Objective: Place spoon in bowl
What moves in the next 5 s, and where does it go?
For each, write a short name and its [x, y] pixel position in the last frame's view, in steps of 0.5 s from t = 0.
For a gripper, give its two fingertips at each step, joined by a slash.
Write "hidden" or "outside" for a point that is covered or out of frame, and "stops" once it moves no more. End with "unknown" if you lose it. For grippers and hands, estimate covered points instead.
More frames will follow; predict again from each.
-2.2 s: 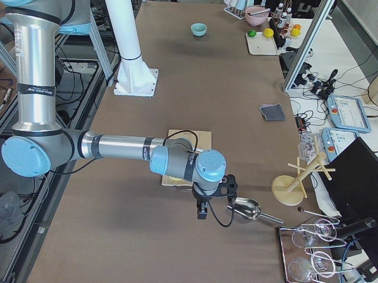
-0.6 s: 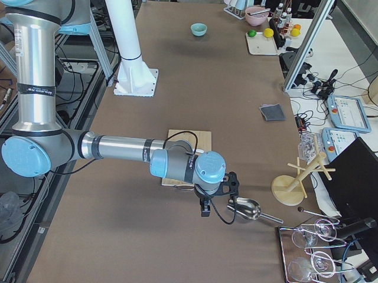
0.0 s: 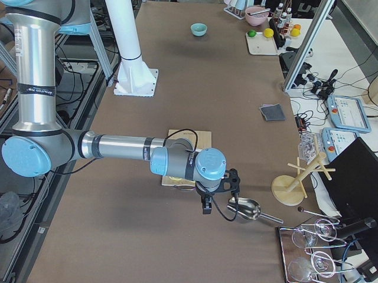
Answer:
light green bowl: [199, 29] [199, 29] [199, 29] [199, 29] [199, 29] [199, 29] [199, 29] [199, 29] [199, 29] [200, 34] [203, 45]
robot's left gripper: outside outside outside [208, 2]/[207, 7] [205, 11]/[203, 15] [204, 17]/[202, 21] [202, 21]/[200, 24] [201, 23]/[199, 26] [200, 25]/[199, 27] [203, 27]/[203, 27] [204, 36]/[204, 36]
robot's right gripper: [204, 185]/[205, 207] [205, 181]/[208, 203] [206, 175]/[209, 197] [205, 171]/[208, 193] [203, 170]/[205, 192] [202, 171]/[204, 192] [201, 171]/[203, 193] [200, 171]/[202, 193] [200, 169]/[203, 191] [202, 165]/[204, 187] [204, 153]/[205, 173]

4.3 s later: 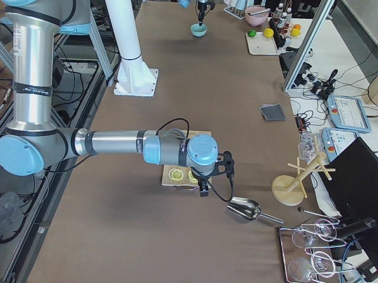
light green bowl: [199, 29] [202, 41] [204, 52] [205, 64] [203, 72] [203, 73] [202, 75] [202, 77] stops
white spoon: hidden hidden [188, 149] [188, 149] [188, 149] [188, 149] [188, 149] [190, 145] [193, 129] [199, 103] [204, 78]
robot's left gripper: [200, 27]/[200, 27] [205, 30]/[205, 30] [204, 45]/[204, 46] [203, 60]/[203, 61] [202, 68]/[202, 68] [201, 69]/[201, 69] [201, 70]/[201, 70] [201, 66]/[201, 69] [207, 41]/[206, 46] [213, 24]/[210, 30] [216, 15]/[212, 21]
robot's right gripper: [201, 168]/[203, 190] [204, 158]/[205, 179] [205, 148]/[205, 166] [201, 140]/[201, 155] [195, 138]/[194, 152] [193, 143]/[193, 154] [193, 147]/[193, 154] [193, 149]/[193, 151] [201, 128]/[201, 131] [206, 93]/[206, 96] [208, 78]/[208, 80]

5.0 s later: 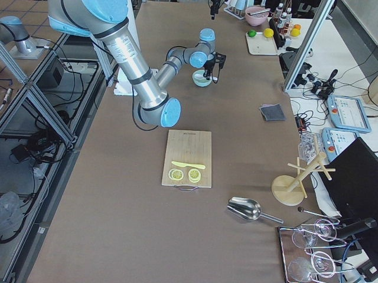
robot's left gripper: [216, 15]/[212, 21] [216, 15]/[212, 20] [216, 15]/[212, 21] [218, 12]/[215, 17] outside/[217, 4] outside outside outside outside stops
robot's right gripper: [208, 78]/[208, 80] [210, 76]/[209, 78] [211, 75]/[209, 79] [214, 73]/[211, 84] [215, 107]/[215, 120] [215, 158]/[218, 177] [212, 178]/[216, 199] [207, 182]/[210, 203] stops

